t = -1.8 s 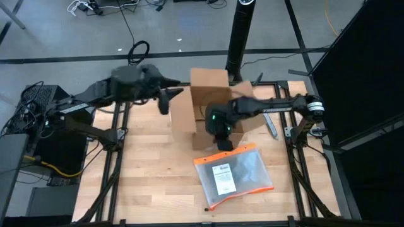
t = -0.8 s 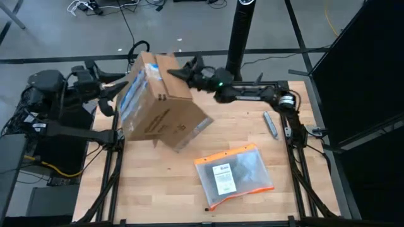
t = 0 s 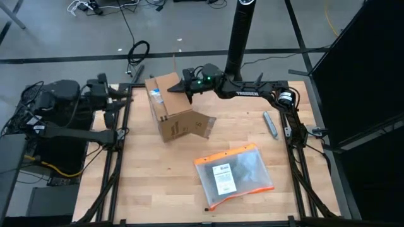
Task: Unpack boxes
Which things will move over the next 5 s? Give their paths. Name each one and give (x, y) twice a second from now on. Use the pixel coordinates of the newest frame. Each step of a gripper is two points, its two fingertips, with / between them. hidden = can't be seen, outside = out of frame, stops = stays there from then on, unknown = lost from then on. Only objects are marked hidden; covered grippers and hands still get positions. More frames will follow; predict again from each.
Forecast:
brown cardboard box: (174, 108) (172, 111) (178, 107) (185, 103) (191, 112) (186, 118) (188, 117) (193, 115) (196, 117) (195, 125) (193, 133)
robot's left gripper: (138, 98)/(139, 102) (154, 119)/(154, 122) (154, 115)/(154, 117) (159, 109)/(159, 110) (165, 108)/(166, 109) (178, 102)/(178, 103) (187, 104)/(187, 105) (179, 89)/(179, 89) (176, 108)/(176, 108) (200, 115)/(200, 115) (206, 124)/(206, 124)
robot's right gripper: (169, 89)/(169, 92) (171, 85)/(170, 92) (180, 82)/(179, 83) (186, 93)/(186, 93) (191, 103)/(191, 103) (186, 108)/(187, 106) (197, 103)/(199, 100) (216, 104)/(217, 99) (216, 119)/(217, 117) (211, 133)/(211, 133) (225, 135)/(225, 135)

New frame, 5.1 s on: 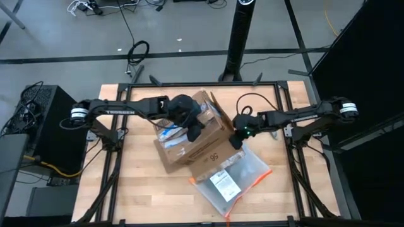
brown cardboard box: (193, 134) (180, 137) stops
gray utility knife: (270, 125) (270, 125) (270, 125) (267, 122) (262, 117) (256, 113) (247, 106) (233, 98) (224, 94) (226, 96) (233, 98)
robot's left gripper: (205, 125)/(205, 125) (203, 127)/(203, 127) (201, 127)/(201, 127) (196, 135)/(196, 135) (195, 140)/(195, 140) (197, 135)/(197, 135) (213, 117)/(215, 120) (220, 103)/(227, 111) (219, 100)/(226, 107) (220, 102)/(222, 103) (228, 106)/(229, 108)
robot's right gripper: (228, 133)/(228, 133) (251, 123)/(251, 123) (262, 123)/(267, 120) (264, 123)/(271, 120) (264, 124)/(269, 122) (262, 122)/(265, 121) (237, 97)/(239, 96) (231, 90)/(232, 89) (223, 93)/(225, 92) (220, 96)/(222, 95) (225, 104)/(225, 99)

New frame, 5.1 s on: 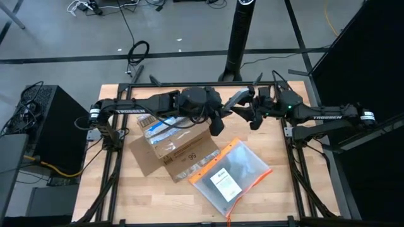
brown cardboard box: (177, 137) (177, 137) (177, 137) (177, 137) (177, 137) (177, 137) (177, 137) (179, 135) (183, 133) (187, 130) (188, 129)
gray utility knife: (235, 100) (238, 102) (237, 101) (238, 98) (238, 99) (237, 100) (229, 108) (224, 110) (221, 109) (217, 108) (191, 105)
robot's left gripper: (230, 109)/(231, 111) (235, 114)/(236, 116) (234, 112)/(235, 116) (228, 112)/(230, 117) (228, 114)/(228, 116) (227, 114)/(227, 115) (177, 110)/(179, 113) (146, 114)/(147, 115) (169, 105)/(169, 106) (164, 102)/(164, 103) (158, 117)/(158, 117)
robot's right gripper: (227, 106)/(227, 100) (229, 115)/(227, 110) (224, 113)/(223, 110) (225, 108)/(224, 106) (223, 111)/(222, 107) (220, 112)/(220, 111) (216, 120)/(216, 118) (208, 120)/(207, 119) (216, 121)/(216, 120) (212, 120)/(212, 118) (183, 117)/(182, 115)

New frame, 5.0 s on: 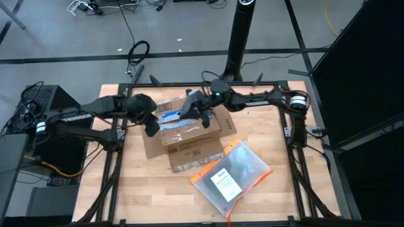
gray utility knife: (189, 105) (180, 105) (171, 106) (169, 110) (166, 113) (166, 115) (166, 115) (167, 114) (170, 112) (171, 112) (176, 110)
robot's left gripper: (158, 117)/(158, 118) (153, 119)/(156, 125) (159, 116)/(163, 126) (162, 121)/(164, 132) (164, 123)/(166, 133) stops
robot's right gripper: (181, 117)/(180, 115) (168, 115)/(167, 114) (163, 116)/(163, 115) (161, 120)/(161, 118) (160, 122)/(160, 121) (160, 124)/(159, 123) (160, 125)/(160, 123) (163, 125)/(162, 123) (166, 122)/(166, 120) (169, 122)/(169, 120) (176, 121)/(175, 119)

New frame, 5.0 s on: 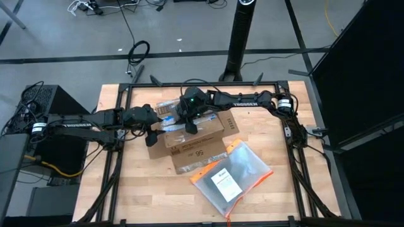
gray utility knife: (175, 110) (184, 107) (196, 102) (207, 98) (214, 93) (208, 94) (203, 95) (201, 97) (201, 98) (204, 95) (206, 93)
robot's left gripper: (164, 124)/(166, 134) (164, 124)/(166, 134) (164, 124)/(165, 134) (164, 125)/(165, 134) (164, 124)/(166, 133) (161, 122)/(164, 130) (168, 108)/(172, 117) (183, 112)/(185, 119) (182, 113)/(184, 121) stops
robot's right gripper: (175, 121)/(175, 119) (186, 116)/(186, 115) (200, 113)/(199, 111) (209, 107)/(208, 105) (212, 103)/(212, 101) (201, 107)/(201, 105) (199, 105)/(198, 103) (198, 107)/(198, 105) (198, 109)/(197, 107) (197, 112)/(196, 110) (201, 104)/(201, 103)

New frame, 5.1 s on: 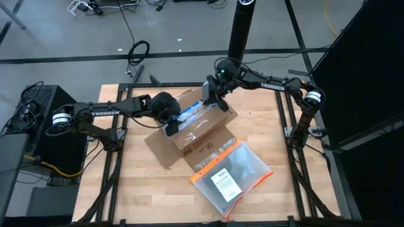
gray utility knife: (206, 92) (209, 76) (219, 75) (217, 79) (215, 81) (214, 83) (213, 85) (208, 80) stops
robot's left gripper: (181, 115)/(183, 123) (188, 103)/(190, 111) (198, 93)/(199, 101) (202, 93)/(203, 101) (200, 96)/(201, 103) (200, 95)/(200, 103) (197, 91)/(198, 99) (197, 91)/(198, 98) (196, 91)/(198, 98) stops
robot's right gripper: (202, 103)/(202, 101) (203, 83)/(203, 82) (209, 84)/(210, 83) (208, 87)/(209, 87) (206, 88)/(207, 87) (206, 88)/(207, 87) (204, 89)/(205, 89) (201, 84)/(202, 83) (201, 87)/(202, 86) (206, 89)/(206, 88) (204, 86)/(205, 85)

